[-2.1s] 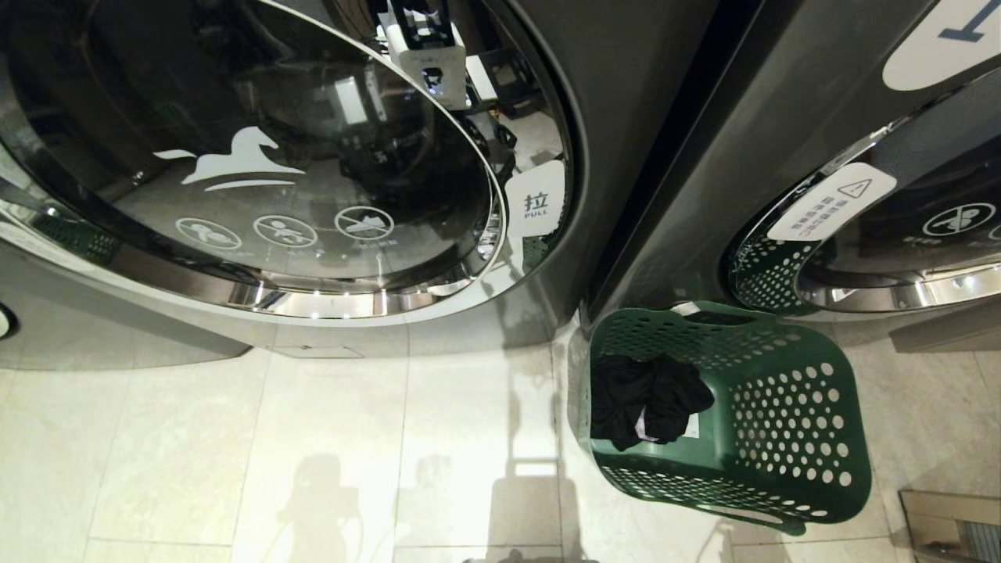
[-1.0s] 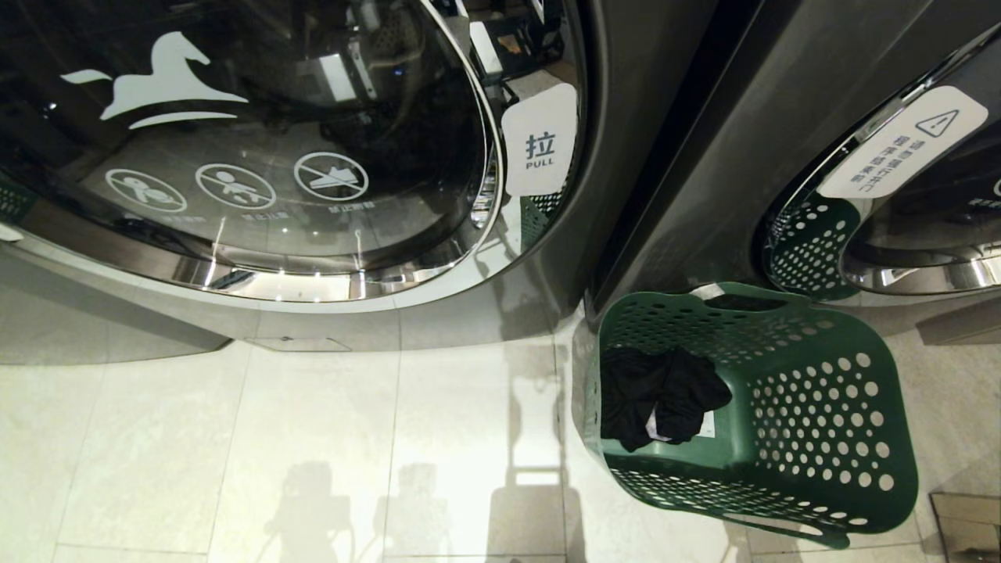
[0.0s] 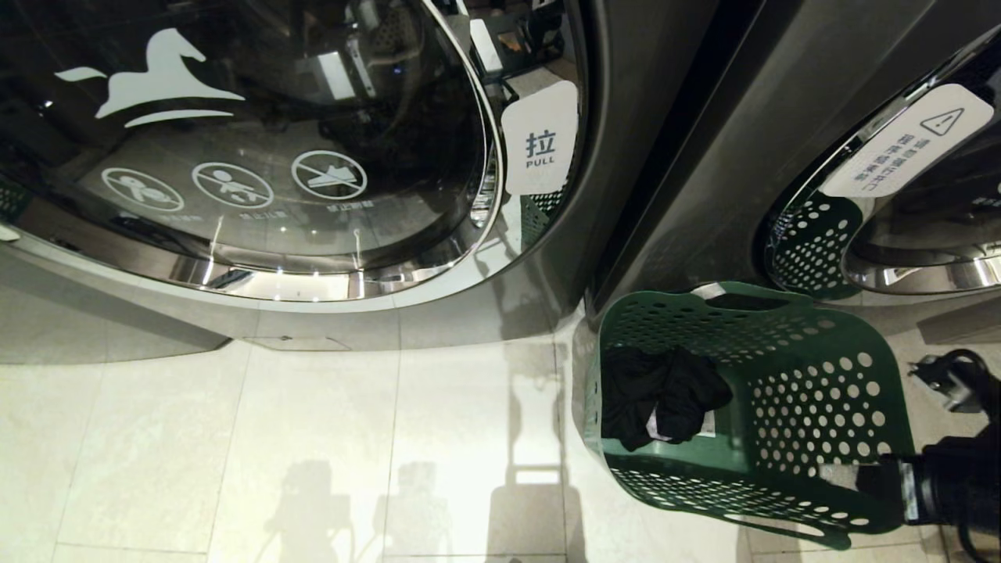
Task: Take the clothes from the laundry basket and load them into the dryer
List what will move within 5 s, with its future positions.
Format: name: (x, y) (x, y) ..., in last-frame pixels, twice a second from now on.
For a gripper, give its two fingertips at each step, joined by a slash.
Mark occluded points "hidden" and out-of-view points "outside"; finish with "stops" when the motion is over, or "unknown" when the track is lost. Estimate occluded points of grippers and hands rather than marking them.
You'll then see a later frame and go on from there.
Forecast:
black garment: (662, 397) (662, 397) (662, 397) (662, 397) (662, 397) (663, 397) (674, 395) (687, 393) (743, 392) (809, 391) (841, 455)
right gripper: (820, 475)/(821, 468) (749, 470)/(751, 462) (708, 446)/(711, 429) (676, 424)/(681, 394) (655, 427)/(660, 377) (663, 407)/(665, 390) (690, 400)/(692, 390) (722, 395)/(724, 387) outside outside outside

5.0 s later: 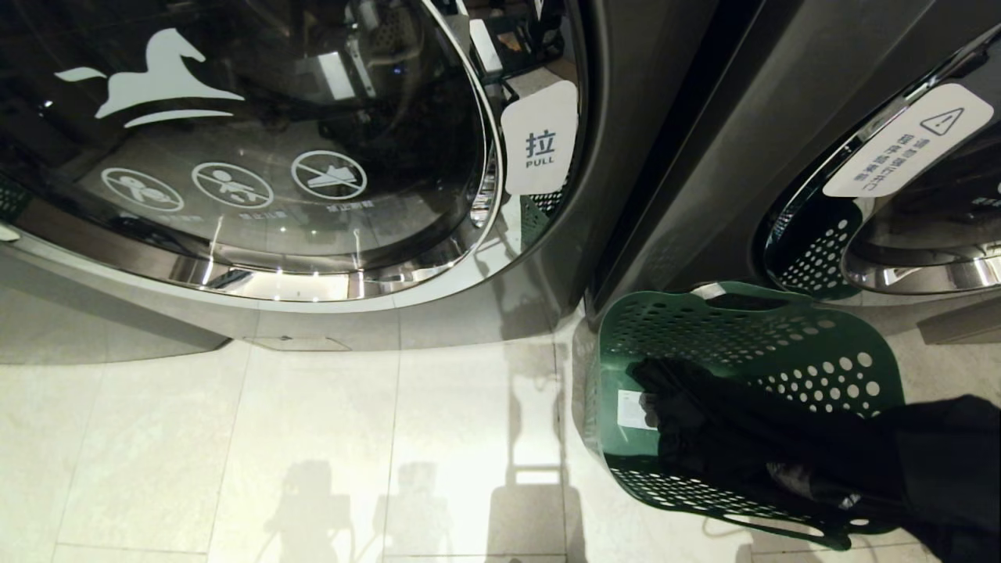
black garment: (841, 455) (821, 479) (821, 479) (823, 479) (825, 482) (827, 499) (830, 515) (840, 529) (865, 542) (920, 546) (946, 544)

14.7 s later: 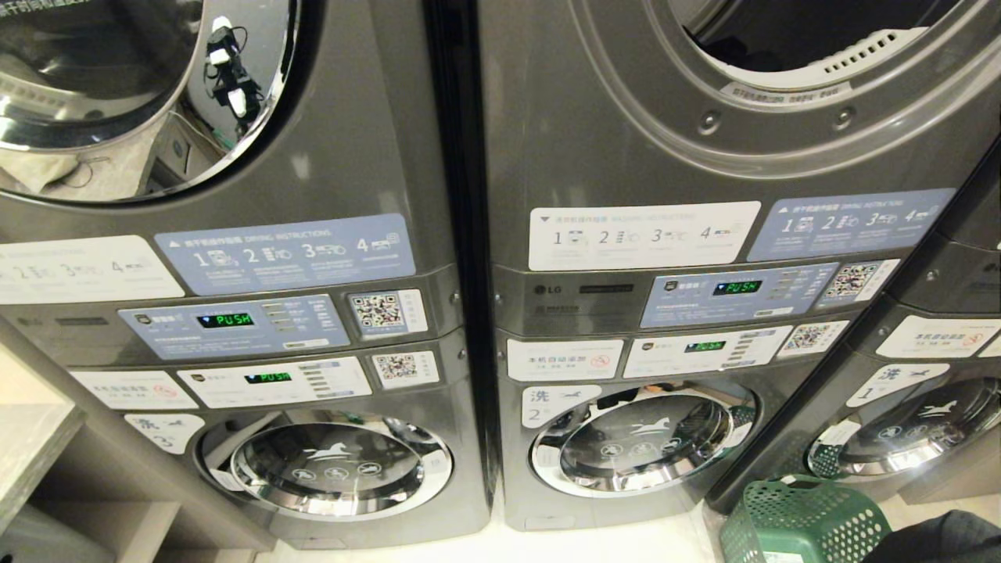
black garment: (937, 541) (941, 545) (945, 544) (950, 543) (952, 542) (952, 541) (948, 541) (946, 542) (937, 528) (926, 497) (935, 467)

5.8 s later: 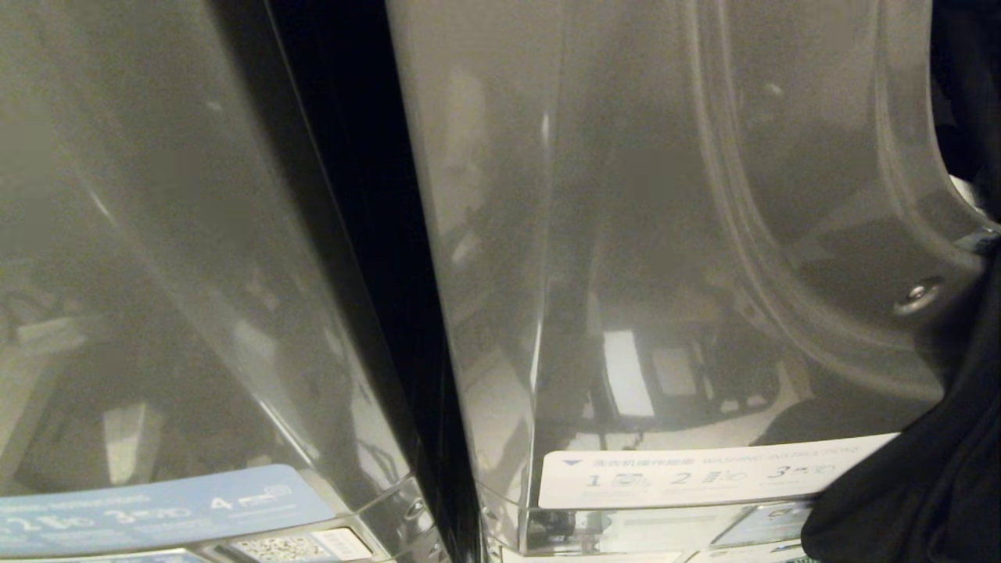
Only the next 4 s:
black garment: (949, 419) (950, 413) (951, 402) (950, 395) stops

